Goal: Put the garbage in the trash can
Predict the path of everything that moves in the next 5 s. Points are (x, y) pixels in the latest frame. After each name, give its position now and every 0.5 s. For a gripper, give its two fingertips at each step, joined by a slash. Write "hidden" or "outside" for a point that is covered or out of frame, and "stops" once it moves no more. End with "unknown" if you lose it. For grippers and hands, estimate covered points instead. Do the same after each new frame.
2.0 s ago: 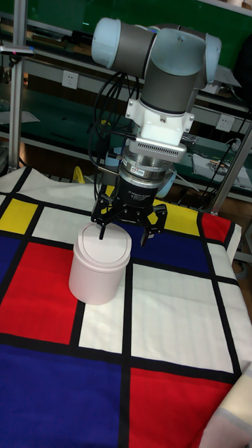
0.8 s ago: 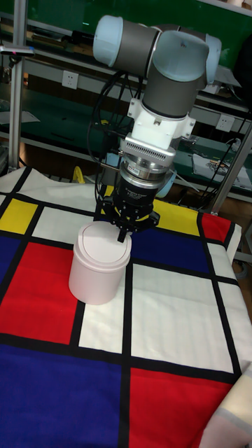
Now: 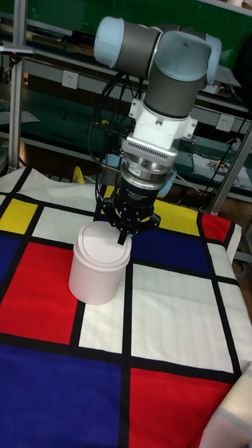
black two-finger gripper: (119, 243)/(122, 244) (124, 255)/(128, 256) (128, 257)/(131, 258) (130, 259)/(133, 260) (130, 262)/(134, 263) (133, 263)/(136, 264) (135, 263)/(138, 264) (132, 266)/(135, 267) (130, 273)/(133, 273) (129, 285)/(132, 286) (126, 302)/(130, 303)

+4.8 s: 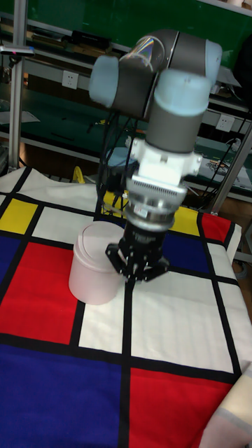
black two-finger gripper: (128, 290)/(132, 291) (123, 320)/(127, 321) (124, 328)/(128, 329) (127, 331)/(130, 332) (127, 336)/(130, 337) (127, 341)/(131, 342) (121, 363)/(124, 364) (118, 372)/(122, 373) (117, 377)/(121, 378) (114, 378)/(118, 379) (105, 382)/(109, 383)

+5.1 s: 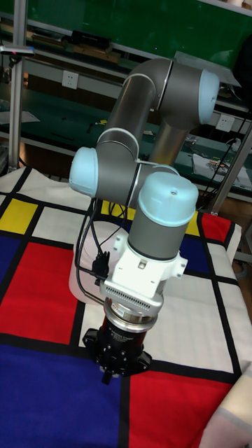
black two-finger gripper: (103, 383)/(107, 384) (96, 379)/(100, 380) (89, 375)/(93, 376) (58, 363)/(61, 364) (31, 352)/(35, 352) (24, 351)/(28, 352) (20, 354)/(23, 355) outside outside outside outside

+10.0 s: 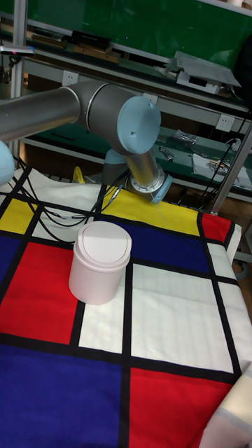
crumpled white tissue: hidden hidden hidden hidden hidden hidden hidden (21, 272) (27, 269) (37, 265) (47, 261)
black two-finger gripper: outside outside outside outside outside outside outside (14, 272)/(20, 274) (20, 269)/(26, 271) (31, 265)/(37, 266) (42, 260)/(47, 262)

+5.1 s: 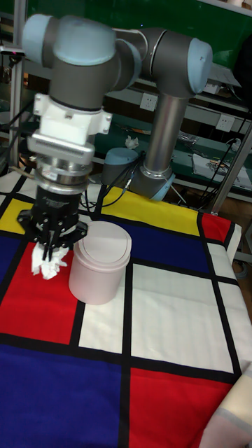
crumpled white tissue: (49, 260) (74, 247) (87, 242) (93, 242) (99, 241) (104, 239) (109, 237) (109, 245) (109, 253) (110, 258) (111, 264)
black two-finger gripper: (44, 259)/(50, 261) (69, 247)/(75, 249) (83, 242)/(88, 244) (89, 242)/(95, 243) (96, 242)/(101, 243) (101, 240)/(107, 241) (107, 237)/(112, 238) (106, 245)/(111, 246) (105, 253)/(111, 254) (105, 260)/(111, 260) (107, 266)/(112, 266)

